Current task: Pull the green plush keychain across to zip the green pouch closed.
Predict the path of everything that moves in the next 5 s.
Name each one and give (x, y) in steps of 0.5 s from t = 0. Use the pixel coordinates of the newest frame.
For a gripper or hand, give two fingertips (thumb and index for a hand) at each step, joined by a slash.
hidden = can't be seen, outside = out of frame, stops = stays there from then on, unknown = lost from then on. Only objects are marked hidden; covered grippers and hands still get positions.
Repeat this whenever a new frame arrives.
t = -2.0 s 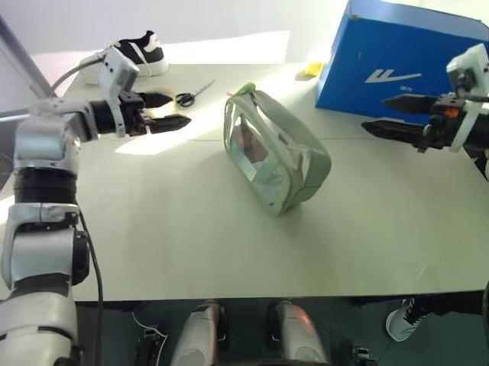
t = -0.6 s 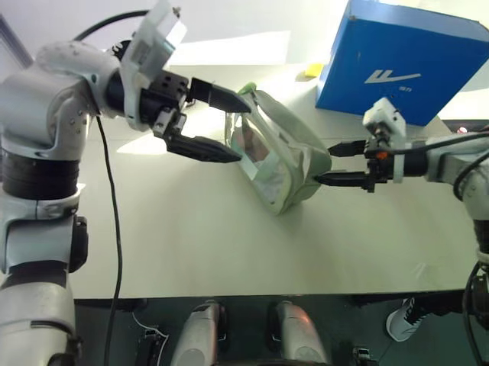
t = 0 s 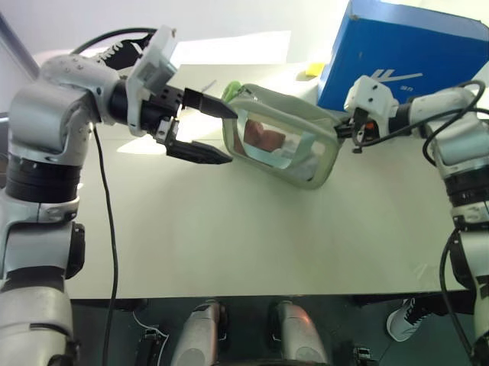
green pouch with clear window: (281, 136) (278, 133) (273, 131) (261, 128) (258, 125) (263, 125) (264, 124) (261, 131) (257, 138) (262, 139) (264, 139)
green plush keychain: (231, 93) (226, 93) (217, 96) (203, 105) (198, 108) (203, 104) (205, 102) (199, 115) (193, 128) (195, 130) (196, 130)
left gripper: (238, 117)/(233, 159) (225, 112)/(224, 153) (195, 101)/(201, 140) (146, 95)/(163, 133) (138, 93)/(158, 129) (145, 94)/(165, 129) (154, 94)/(171, 130) (160, 98)/(177, 133) (166, 101)/(182, 137) (169, 102)/(184, 137) (165, 95)/(181, 129)
right gripper: (328, 124)/(326, 133) (339, 91)/(329, 113) (313, 72)/(302, 99) (245, 109)/(240, 119) (231, 114)/(227, 125) (240, 112)/(238, 131) (245, 109)/(244, 127) (244, 116)/(241, 131) (242, 123)/(238, 135) (258, 110)/(247, 138) (291, 113)/(287, 145)

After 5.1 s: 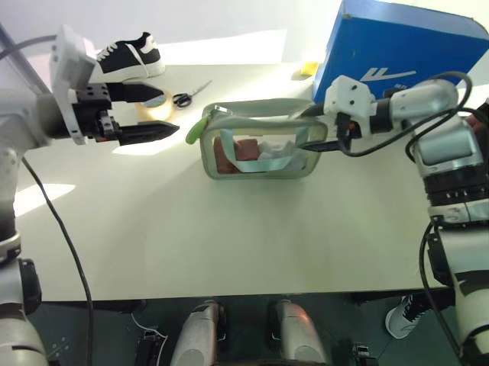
green plush keychain: (196, 130) (197, 130) (199, 123) (218, 95) (231, 104) (241, 112) (240, 114) (239, 116) (276, 124) (321, 134) (335, 164)
left gripper: (164, 93)/(180, 127) (162, 100)/(181, 121) (190, 118)/(201, 129) (213, 97)/(215, 101) (206, 113)/(211, 129) (206, 130)/(213, 153) (208, 134)/(212, 148) (210, 138)/(212, 143) (212, 139)/(214, 143) stops
right gripper: (299, 114)/(296, 146) (292, 131)/(288, 140) (292, 132)/(287, 141) (294, 131)/(290, 140) (294, 131)/(290, 140) (294, 131)/(290, 140) (269, 112)/(264, 136) (243, 92)/(239, 132) (268, 110)/(265, 137) (315, 127)/(313, 140) (336, 156)/(333, 164)
human hand: (471, 145)/(464, 136) (470, 149)/(463, 140) (478, 155)/(471, 145) (474, 153)/(466, 143) (476, 155)/(469, 146) (483, 158)/(477, 149) (472, 152)/(466, 144) (461, 146)/(455, 138) (467, 148)/(460, 140) stops

